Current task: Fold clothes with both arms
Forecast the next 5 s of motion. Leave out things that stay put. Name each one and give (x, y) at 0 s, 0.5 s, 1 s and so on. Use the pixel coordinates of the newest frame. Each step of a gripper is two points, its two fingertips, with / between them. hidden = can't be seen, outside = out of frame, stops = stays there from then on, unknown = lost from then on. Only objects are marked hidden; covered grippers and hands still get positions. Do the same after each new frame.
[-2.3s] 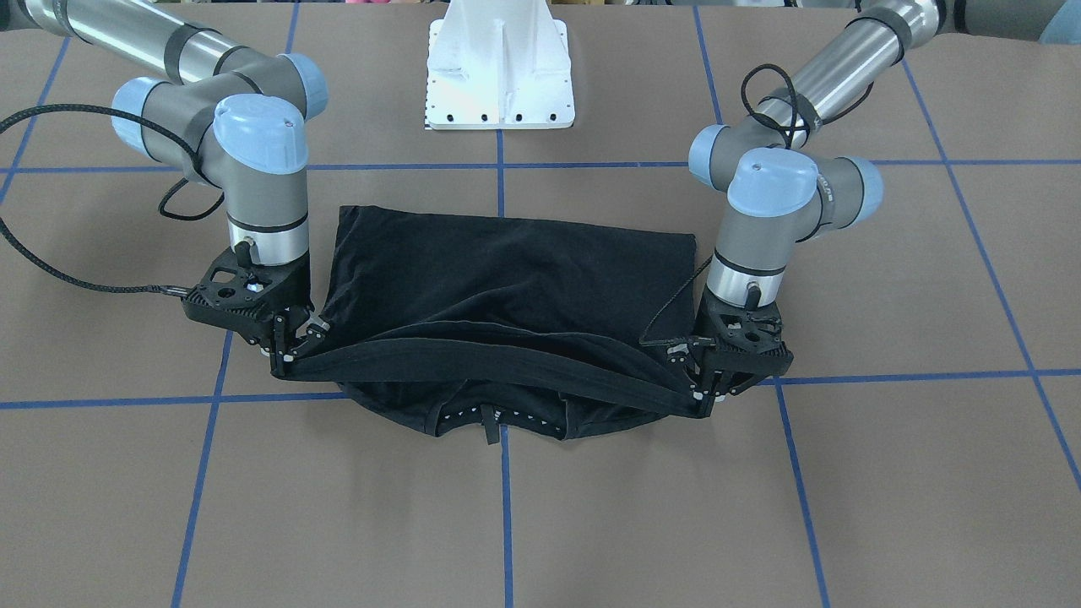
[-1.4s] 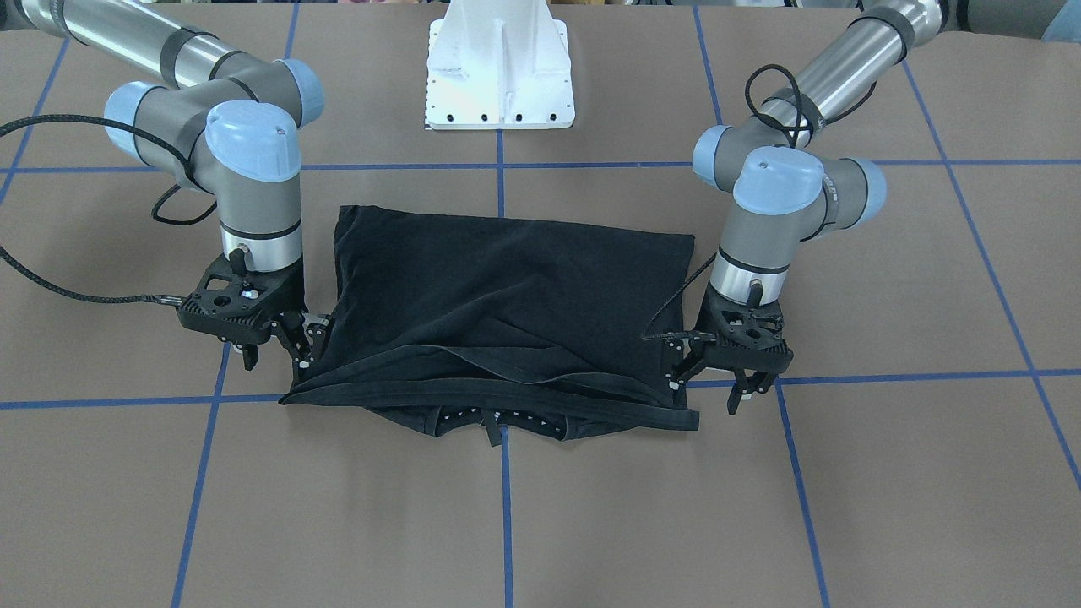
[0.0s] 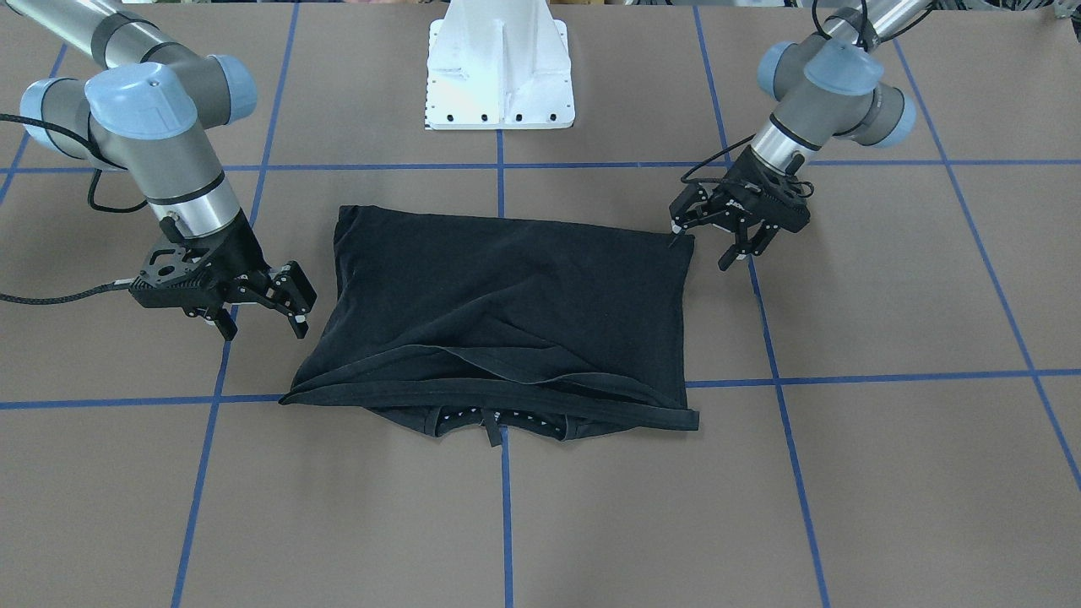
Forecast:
black garment: (507, 323) (507, 323) (507, 323) (520, 324) (543, 325) (567, 327) (604, 359) (644, 398) (669, 422) stops
robot's left gripper: (718, 268)/(670, 248) (699, 254)/(653, 233) (696, 253)/(651, 233) (676, 250)/(660, 243) (675, 244)/(674, 244) (737, 282)/(736, 281) (819, 396)/(817, 396) (834, 529)/(832, 528) (891, 564)/(850, 551) (971, 529)/(893, 494) (972, 512)/(895, 480)
robot's right gripper: (302, 335)/(237, 337) (304, 332)/(239, 334) (304, 332)/(238, 334) (303, 332)/(238, 335) (303, 332)/(238, 335) (304, 332)/(239, 335) (307, 332)/(242, 335) (309, 332)/(244, 335) (323, 335)/(258, 338) (413, 366)/(349, 365) (511, 358)/(451, 351)

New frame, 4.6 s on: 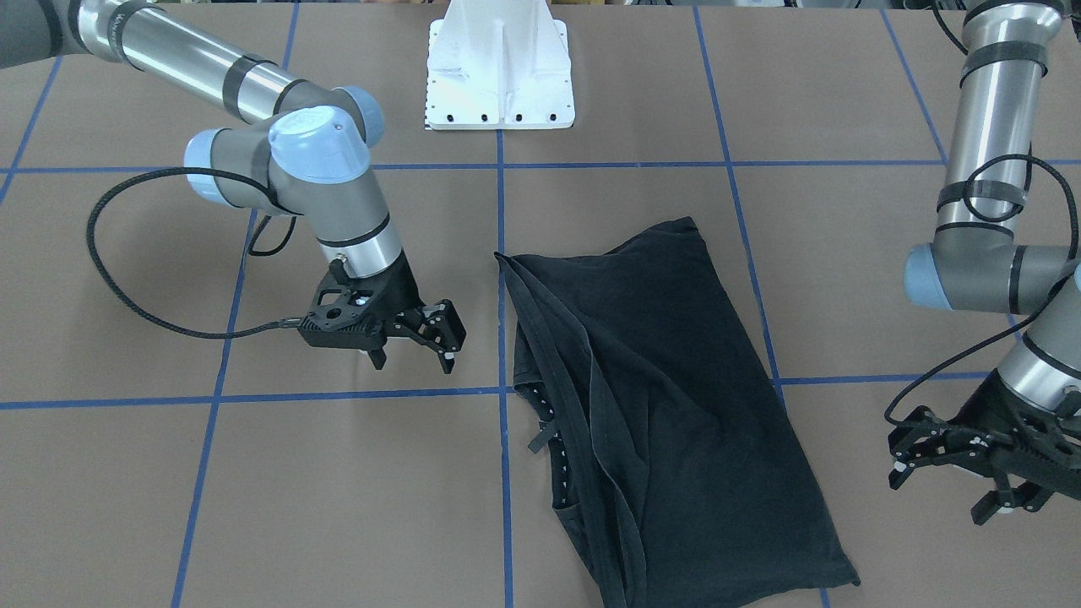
black garment: (669, 422) (669, 422) (669, 422) (669, 422) (669, 422) (669, 422) (669, 422) (669, 422) (669, 422) (662, 420) (641, 411)
robot's left gripper: (971, 519)/(894, 486) (972, 511)/(895, 480) (969, 500)/(895, 472) (968, 496)/(895, 468) stops
robot's right gripper: (442, 369)/(380, 365) (530, 359)/(472, 350) (536, 370)/(496, 363) (530, 380)/(490, 372) (544, 384)/(508, 376) (544, 379)/(515, 373) (544, 378)/(512, 373) (537, 381)/(507, 376) (527, 381)/(521, 380) (529, 376)/(526, 375) (484, 329)/(481, 329)

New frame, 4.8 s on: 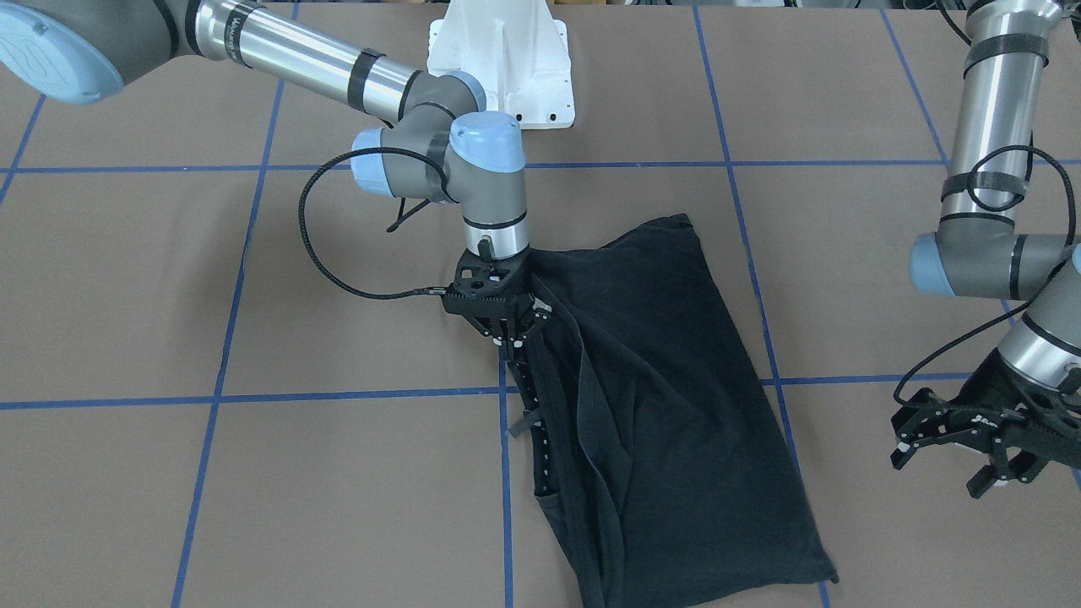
black garment: (655, 417) (624, 404) (593, 391) (579, 385) (579, 385) (579, 385) (579, 385) (578, 385) (577, 385) (568, 382) (554, 375)
robot's left gripper: (967, 492)/(896, 465) (963, 491)/(892, 463) (958, 490)/(887, 462) (952, 488)/(882, 461) (947, 486)/(878, 459) stops
robot's right gripper: (513, 358)/(510, 358) (457, 307)/(455, 307) (449, 305)/(442, 305) (497, 297)/(450, 293) (533, 297)/(477, 290) (516, 298)/(490, 294) (510, 294)/(496, 292) (506, 294)/(504, 293) (479, 291)/(479, 291) (421, 278)/(421, 278) (446, 269)/(417, 266)

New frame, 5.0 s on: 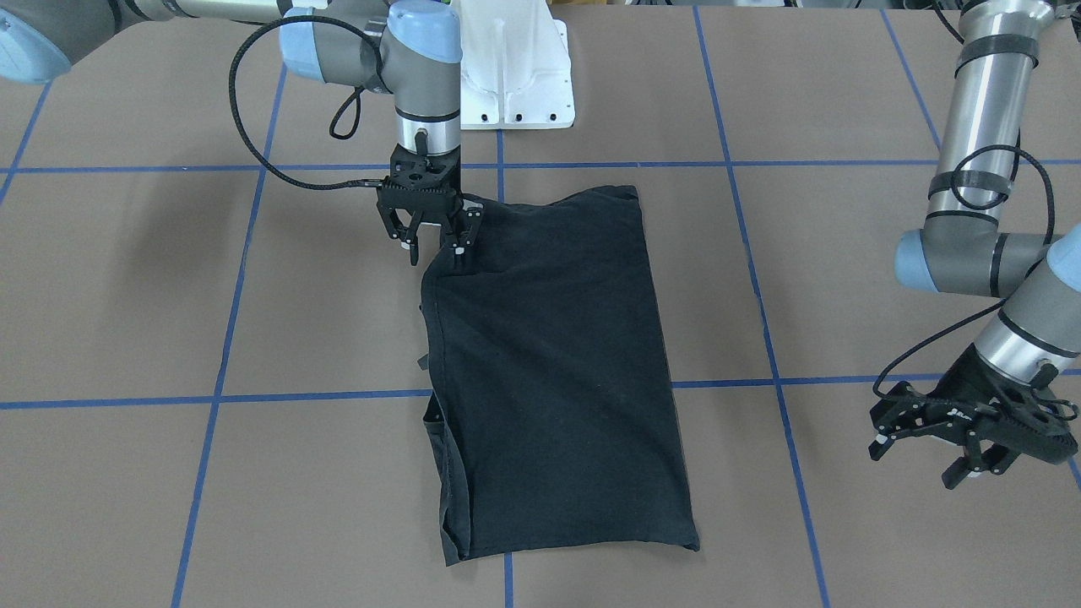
robot's left gripper: (942, 483)/(874, 456) (940, 482)/(871, 455) (940, 482)/(871, 455) (933, 480)/(865, 454) (930, 479)/(862, 453) (930, 479)/(862, 453) (929, 479)/(862, 453) (929, 479)/(862, 453) (928, 479)/(861, 453) (914, 470)/(847, 443) (803, 369)/(748, 340)
robot's right gripper: (450, 267)/(418, 264) (480, 236)/(422, 229) (468, 235)/(434, 231) (444, 246)/(444, 246) (459, 240)/(440, 238) (472, 234)/(433, 229) (458, 236)/(447, 234) (442, 239)/(442, 239) (417, 240)/(416, 240) (433, 233)/(403, 229) (439, 222)/(378, 218)

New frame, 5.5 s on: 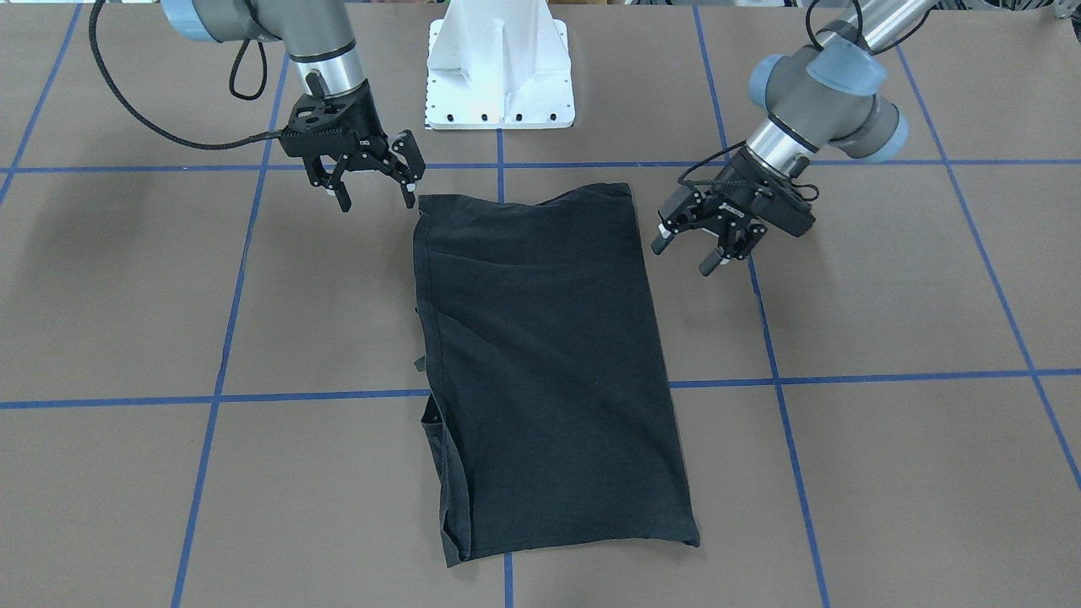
robot's left gripper: (701, 275)/(656, 254) (664, 221)/(628, 213) (637, 209)/(603, 207) (632, 208)/(599, 206) (626, 210)/(599, 208) (618, 207)/(599, 206) (605, 203)/(604, 203) stops
robot's right gripper: (410, 207)/(352, 210) (395, 204)/(338, 209) (395, 204)/(337, 210) (395, 204)/(337, 210) (397, 204)/(339, 209) (398, 204)/(340, 210) (408, 204)/(351, 209) (458, 237)/(409, 231) (475, 236)/(437, 225) (474, 241)/(436, 228) (484, 245)/(443, 231)

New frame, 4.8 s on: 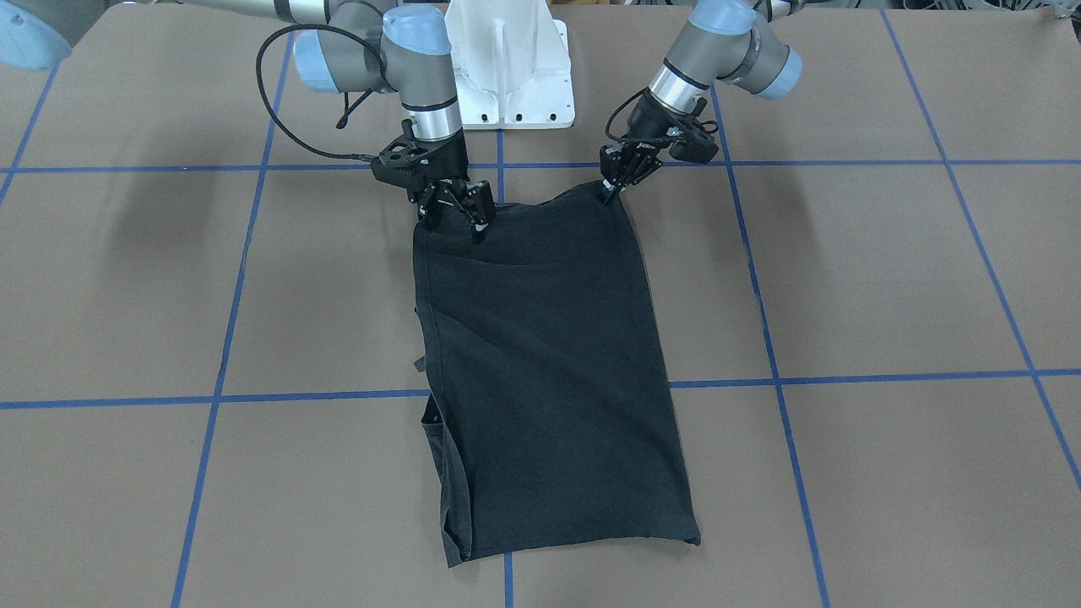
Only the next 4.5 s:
black garment: (549, 372) (550, 372) (550, 370) (547, 353) (540, 333) (521, 296) (502, 260) (492, 251) (493, 275) (495, 299)
robot's left gripper: (604, 203)/(603, 203) (604, 203)/(603, 203) (604, 203)/(603, 203) (601, 199)/(600, 199) (593, 154)/(592, 153) (593, 86)/(592, 86) (591, 91)/(589, 91) (572, 148)/(571, 148) (575, 213)/(574, 213) (576, 292)/(574, 292)
robot's right gripper: (478, 242)/(437, 229) (489, 245)/(449, 232) (478, 246)/(467, 243) (473, 241)/(470, 240) (455, 185)/(452, 185) (439, 84)/(435, 84) (420, 112)/(417, 112) (435, 155)/(432, 155) (434, 203)/(431, 203) (452, 253)/(448, 252)

